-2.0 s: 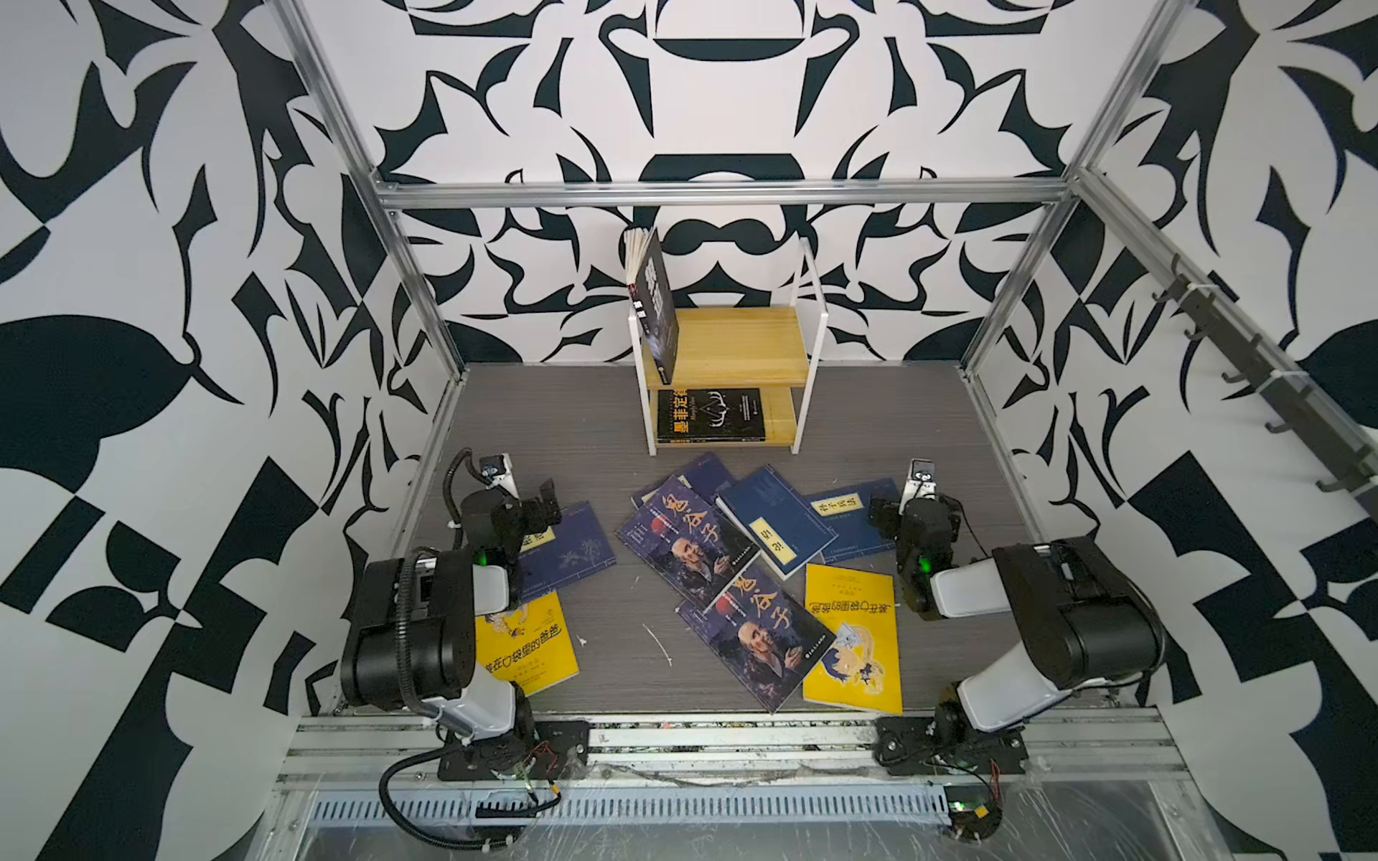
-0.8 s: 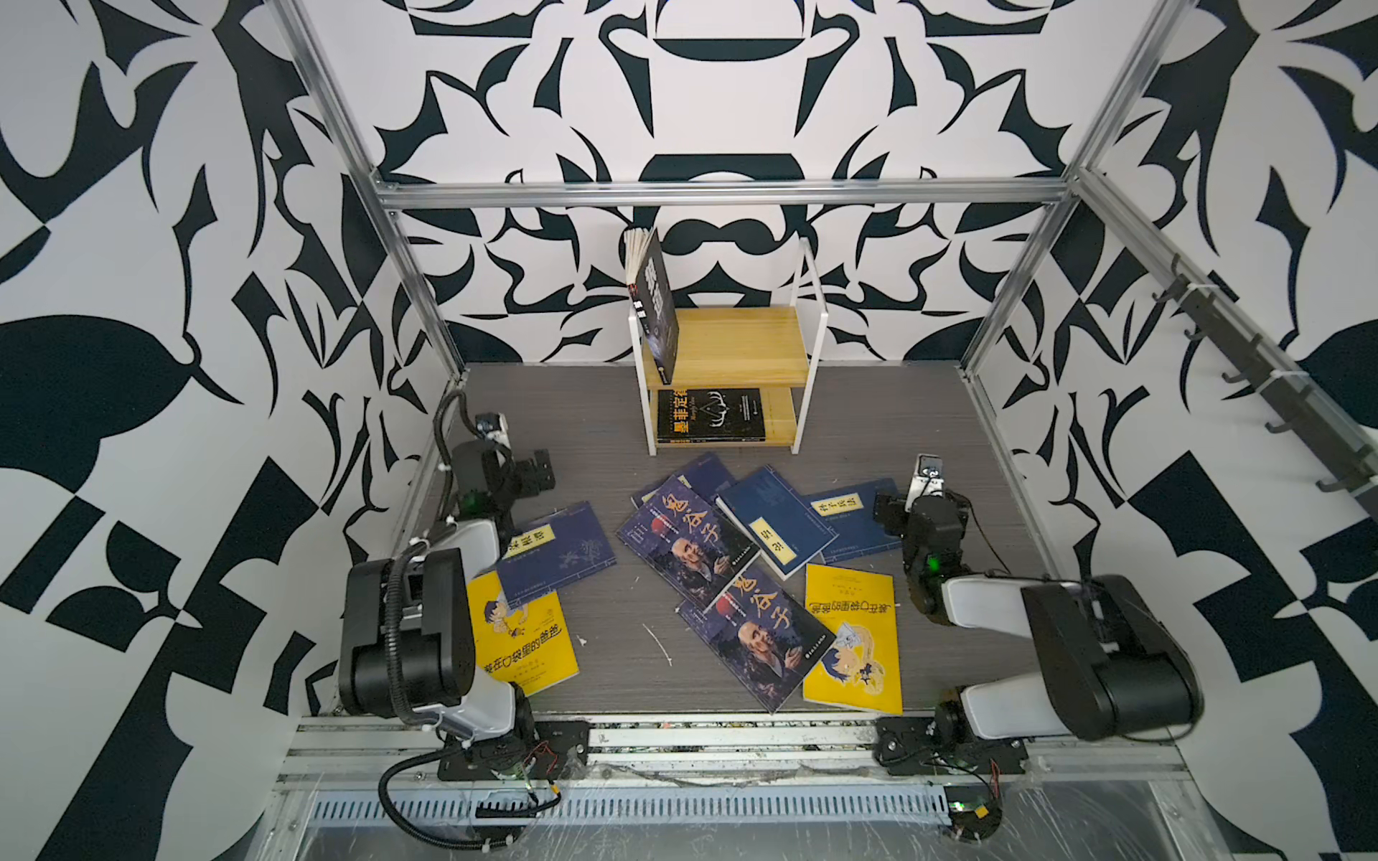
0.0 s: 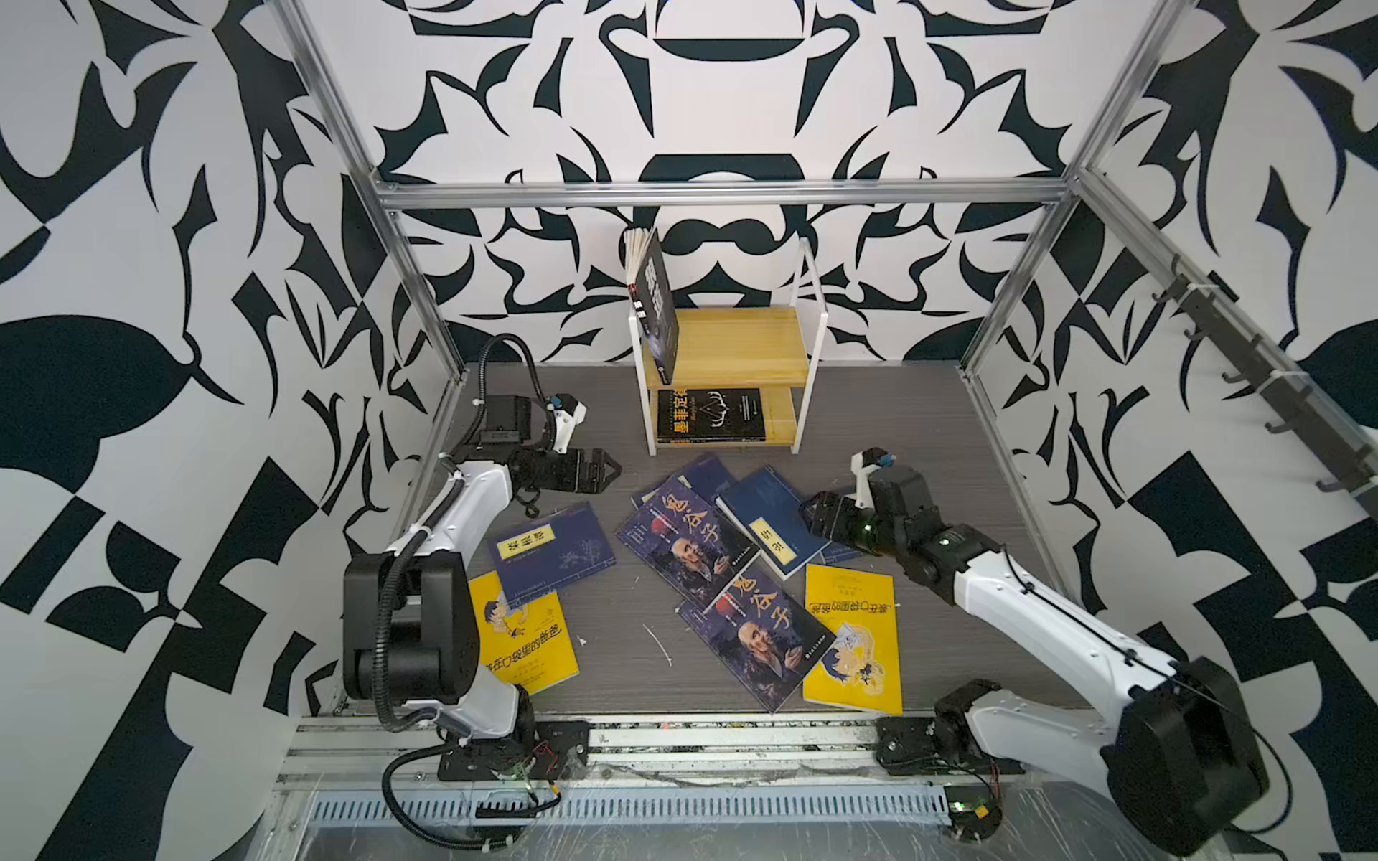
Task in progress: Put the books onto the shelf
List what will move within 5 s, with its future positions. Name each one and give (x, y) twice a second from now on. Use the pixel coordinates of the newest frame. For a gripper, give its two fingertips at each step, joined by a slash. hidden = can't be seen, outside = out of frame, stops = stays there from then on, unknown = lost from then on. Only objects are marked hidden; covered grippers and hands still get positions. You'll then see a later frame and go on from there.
purple portrait book: (687, 540) (687, 540) (687, 540) (685, 540) (683, 536) (683, 530) (686, 520) (688, 488) (685, 467) (683, 461) (680, 451)
robot's left gripper: (577, 466)/(620, 470) (602, 503)/(641, 504) (618, 521)/(655, 520) (624, 521)/(655, 520) (628, 524)/(654, 523) (629, 525)/(651, 525) (624, 518)/(656, 518) (597, 443)/(633, 446) (619, 436)/(637, 432) (630, 436)/(636, 433) (644, 434)/(646, 433)
robot's right gripper: (802, 507)/(840, 521) (747, 537)/(775, 558) (741, 538)/(766, 560) (734, 542)/(755, 562) (730, 522)/(748, 539) (712, 515)/(728, 529) (717, 520)/(720, 522) (730, 476)/(732, 478) (731, 448)/(732, 450) stops

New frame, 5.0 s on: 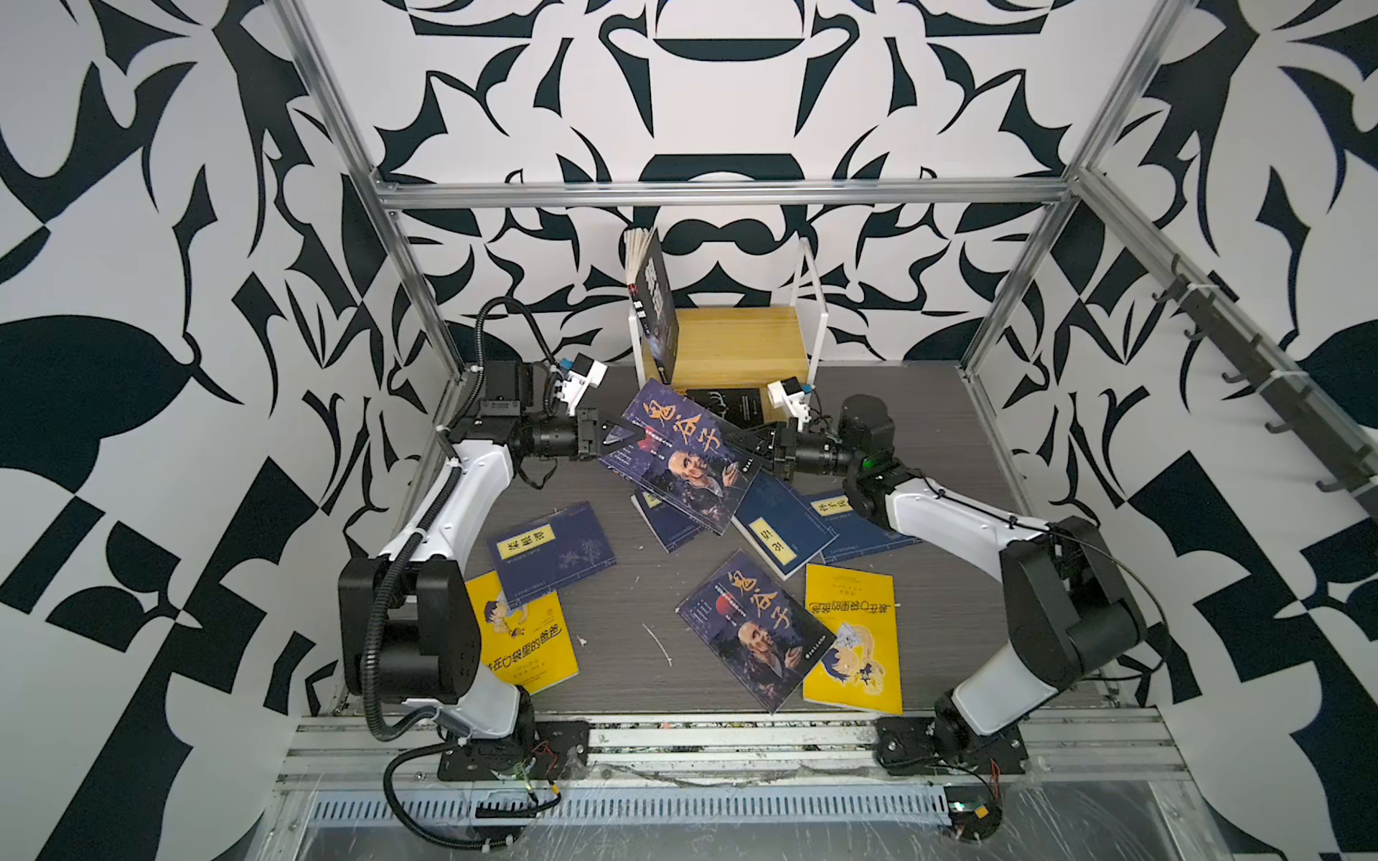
purple portrait book: (680, 456) (678, 381) (717, 355) (729, 351) (734, 349) (731, 350) (729, 337) (728, 276) (683, 297) stops
robot's left gripper: (644, 436)/(646, 434) (643, 367)/(646, 365) (682, 332)/(688, 332) (705, 341)/(713, 342) (703, 340)/(711, 339) (704, 341)/(712, 340) (610, 306)/(653, 300) (540, 362)/(591, 345) (543, 378)/(590, 360) stops
robot's right gripper: (724, 445)/(724, 448) (766, 441)/(797, 439) (776, 422)/(820, 395) (695, 421)/(730, 382) (717, 390)/(752, 363) (731, 376)/(736, 373) (734, 371)/(738, 369) (732, 300)/(737, 299) (692, 311)/(697, 311) stops

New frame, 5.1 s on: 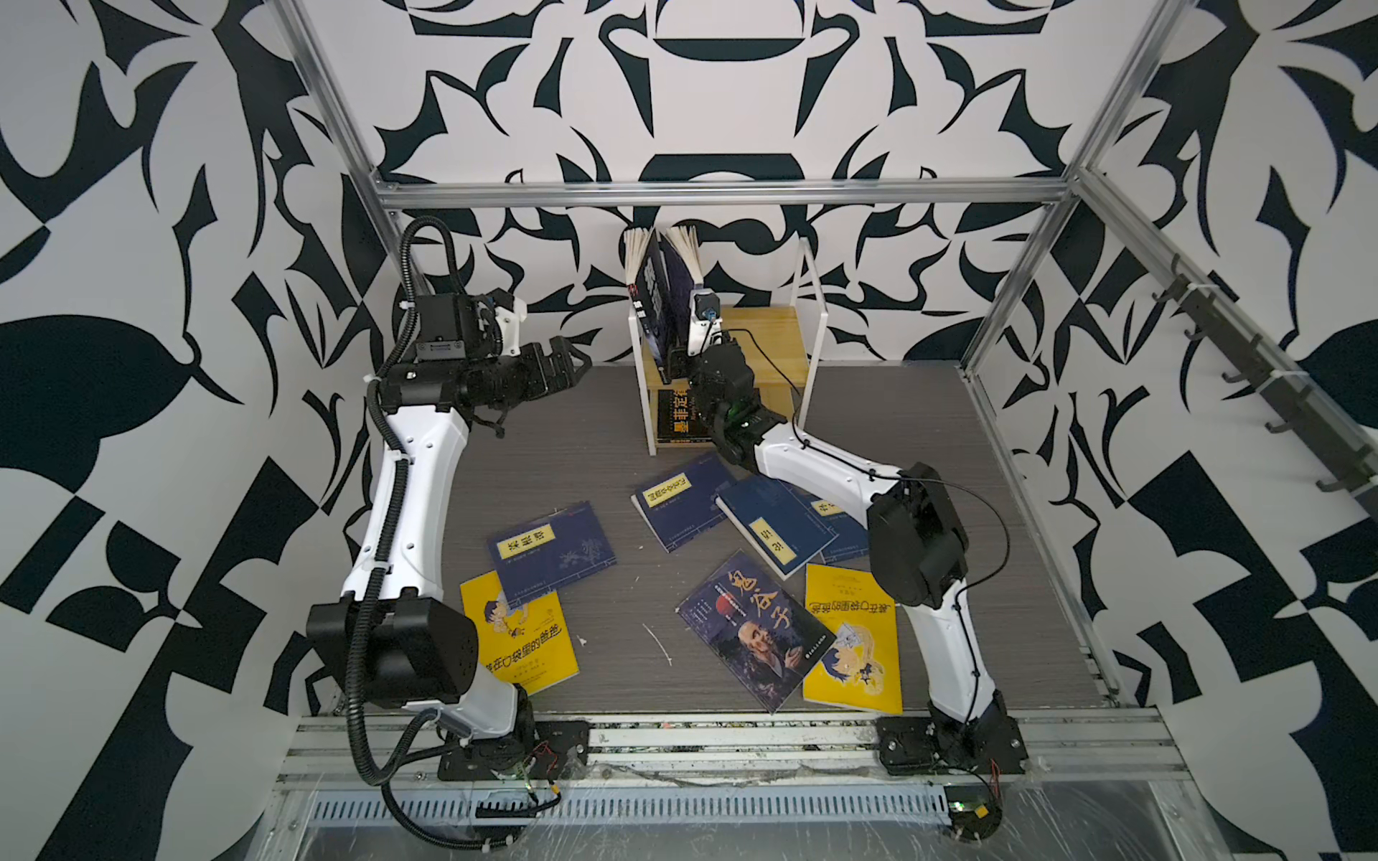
robot's left gripper: (541, 380)/(588, 362) (540, 380)/(588, 362) (542, 387)/(589, 370) (559, 383)/(602, 374) (591, 384)/(593, 384) (621, 374)/(623, 374) (650, 358)/(652, 358) (663, 350)/(665, 350) stops
robot's right gripper: (683, 316)/(690, 315) (666, 348)/(684, 342) (662, 392)/(691, 375) (722, 353)/(723, 353) (703, 348)/(704, 348) (689, 339)/(689, 339) stops

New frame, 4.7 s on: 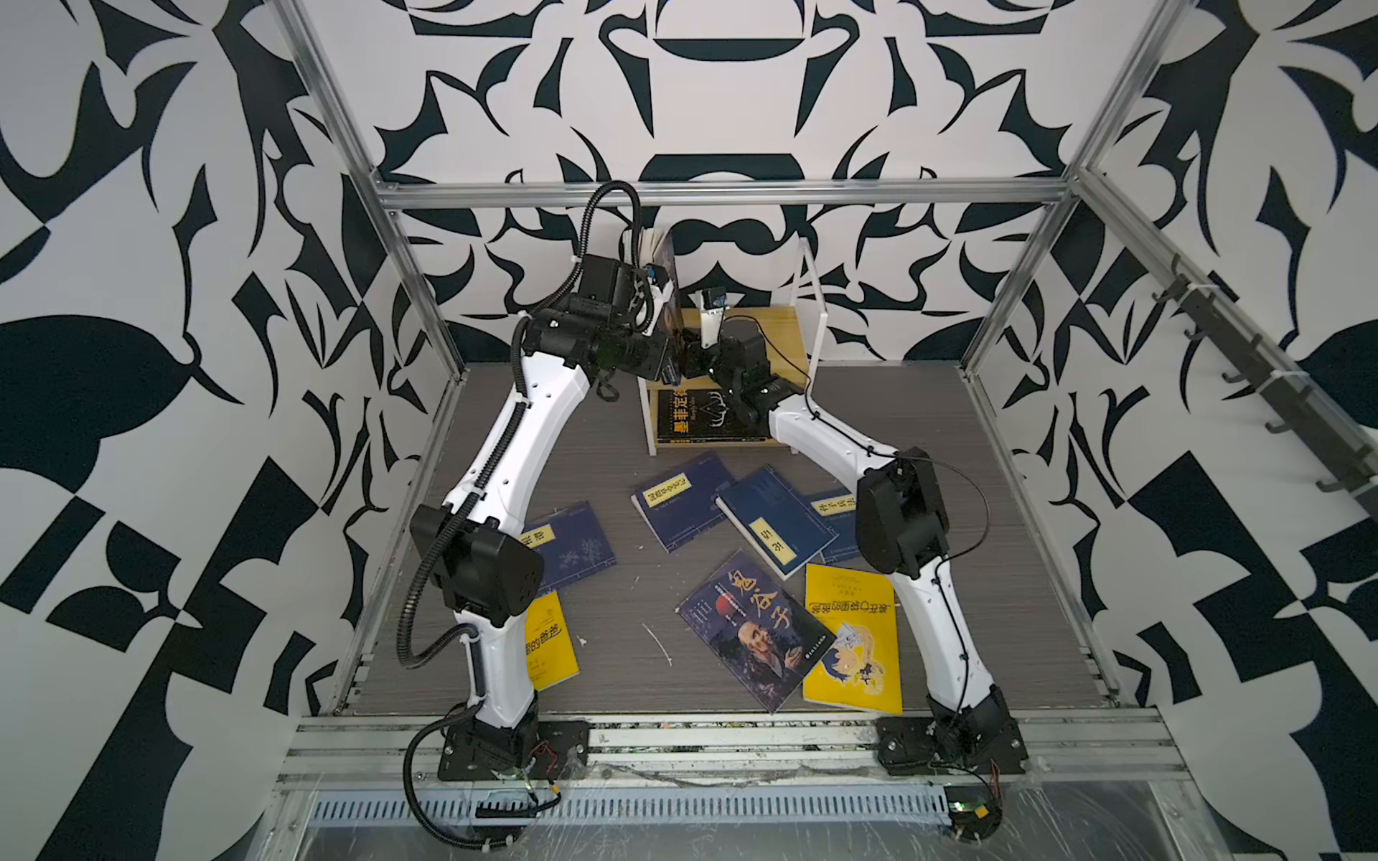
robot's left gripper: (660, 351)/(662, 352) (660, 352)/(661, 353) (669, 365)/(675, 367) (621, 426)/(660, 435) (592, 473)/(634, 459) (654, 499)/(684, 482) (698, 505)/(721, 492) (718, 522)/(736, 512) (721, 527)/(731, 521) stops
robot's right gripper: (681, 332)/(681, 332) (685, 336)/(686, 336) (714, 342)/(717, 341) (741, 405)/(770, 399) (816, 473)/(850, 481) (836, 501)/(865, 517) (827, 518)/(853, 535) (820, 524)/(842, 539) (815, 521)/(827, 532) (808, 509)/(815, 516) (794, 508)/(795, 508)

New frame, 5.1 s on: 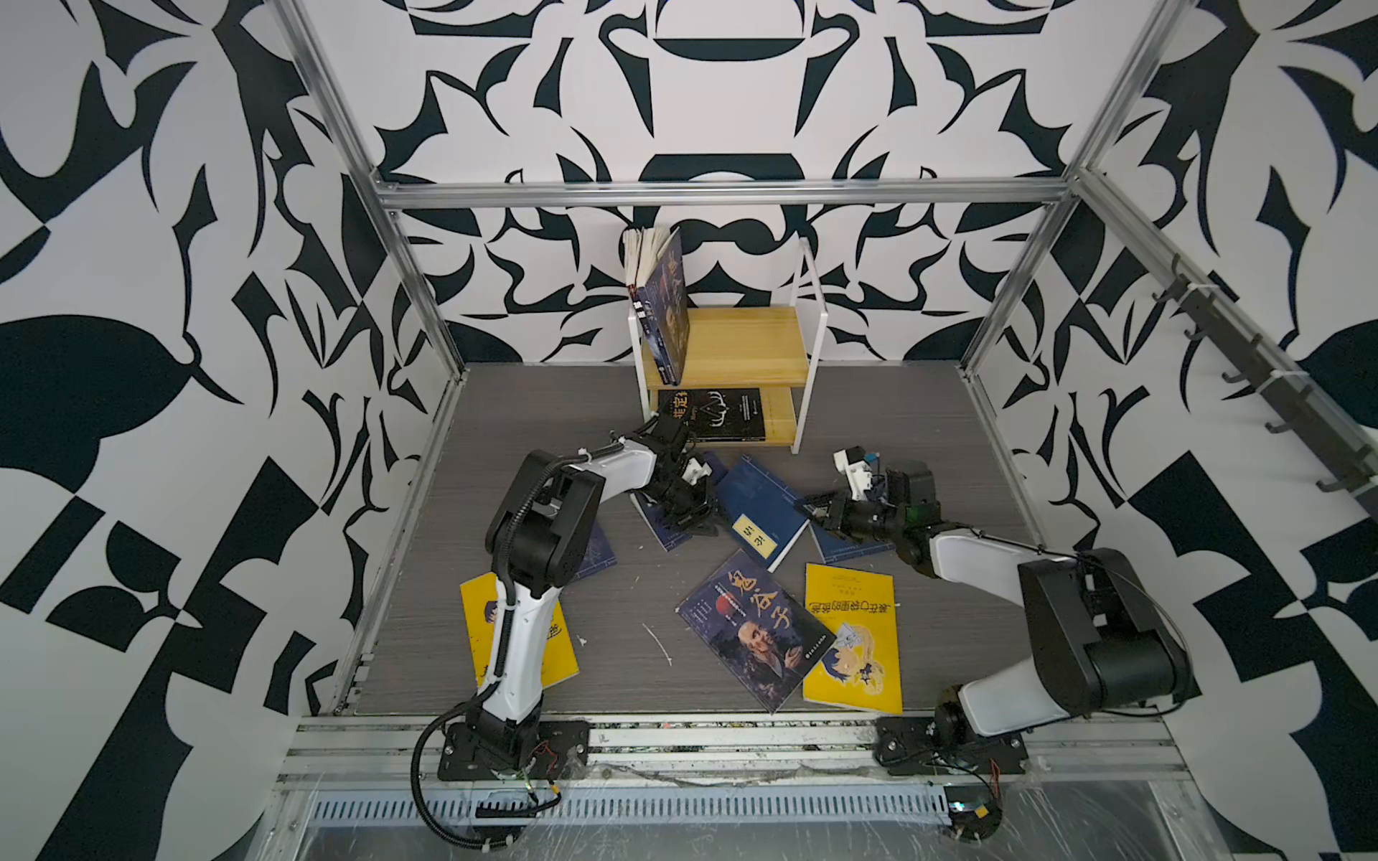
blue book with yellow label: (762, 512) (768, 504) (750, 510) (733, 512) (725, 507) (723, 497) (715, 446) (736, 310) (771, 292) (792, 292) (806, 283)
robot's left gripper: (716, 531)/(731, 523) (696, 497)/(728, 498) (666, 443)/(700, 482) (676, 440)/(693, 486) (701, 457)/(708, 488) (677, 478)/(680, 489) (668, 440)/(670, 446) (690, 328)/(695, 334) (727, 315)/(731, 321) (748, 307)/(752, 314) (752, 309)/(755, 316)
robot's right gripper: (795, 510)/(797, 510) (806, 495)/(807, 495) (776, 500)/(777, 498) (767, 494)/(768, 492) (760, 484)/(760, 482) (759, 479)/(759, 477) (753, 455)/(768, 426) (806, 377)/(840, 376) (839, 274)/(860, 308) (809, 264)/(821, 304) (813, 283)/(813, 284)

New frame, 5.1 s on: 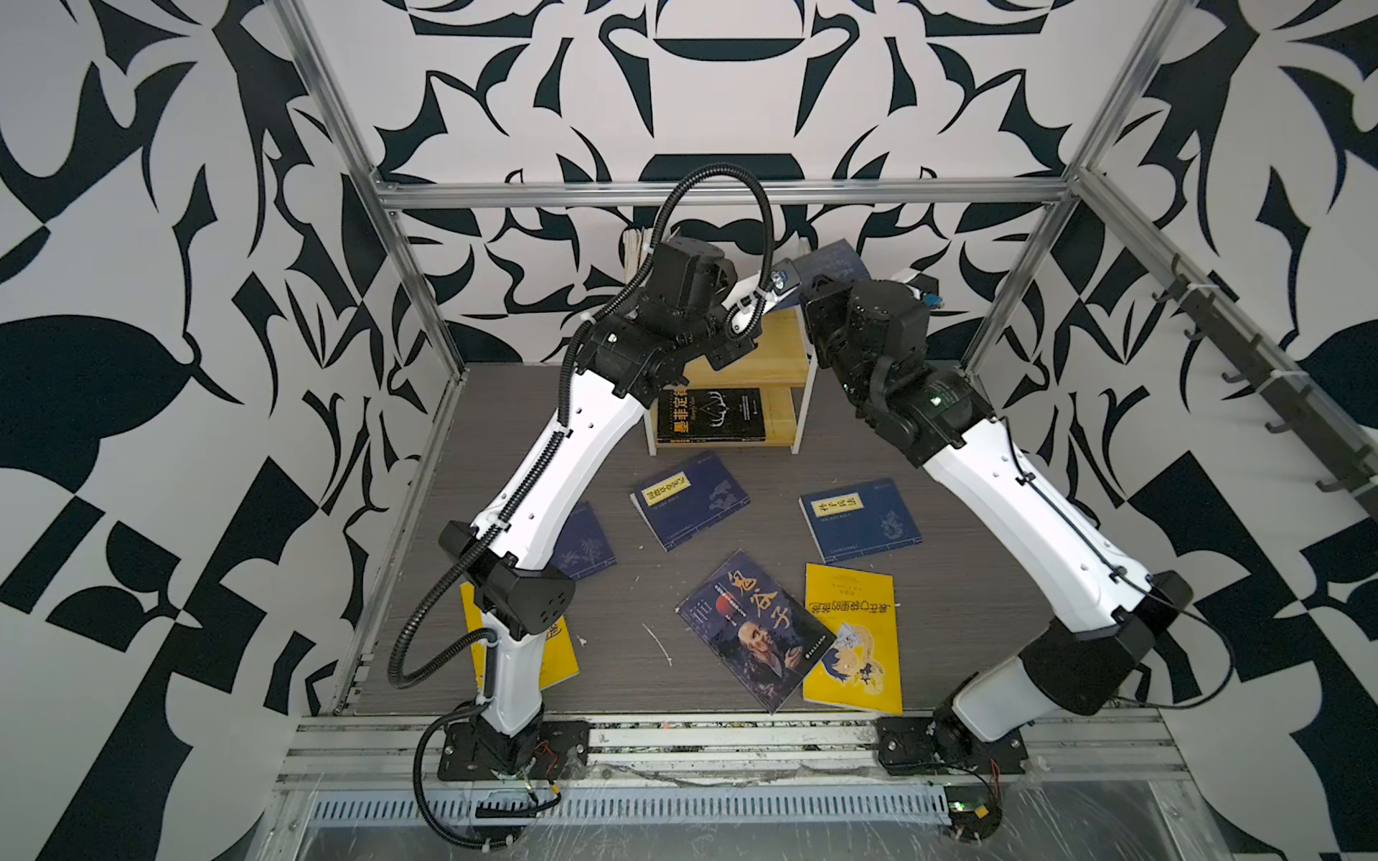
blue book with yellow label: (810, 280) (775, 278) (743, 336) (720, 367) (714, 374) (710, 373) (724, 356) (739, 324) (745, 291) (726, 291) (695, 308)
robot's left gripper: (746, 298)/(758, 319) (658, 241)/(713, 288) (649, 279)/(695, 326) (683, 335)/(701, 375) (694, 355)/(695, 359) (694, 354)/(697, 361) (627, 335)/(655, 364) (523, 364)/(570, 363) (493, 397)/(543, 385) stops
robot's right gripper: (816, 283)/(816, 285) (800, 279)/(801, 280) (774, 340)/(775, 339) (747, 370)/(747, 368) (742, 374)/(743, 365) (717, 373)/(717, 371) (724, 358)/(725, 356) (770, 309)/(773, 308) (756, 292)/(760, 291) (705, 302)/(708, 302) (694, 314)/(697, 314)

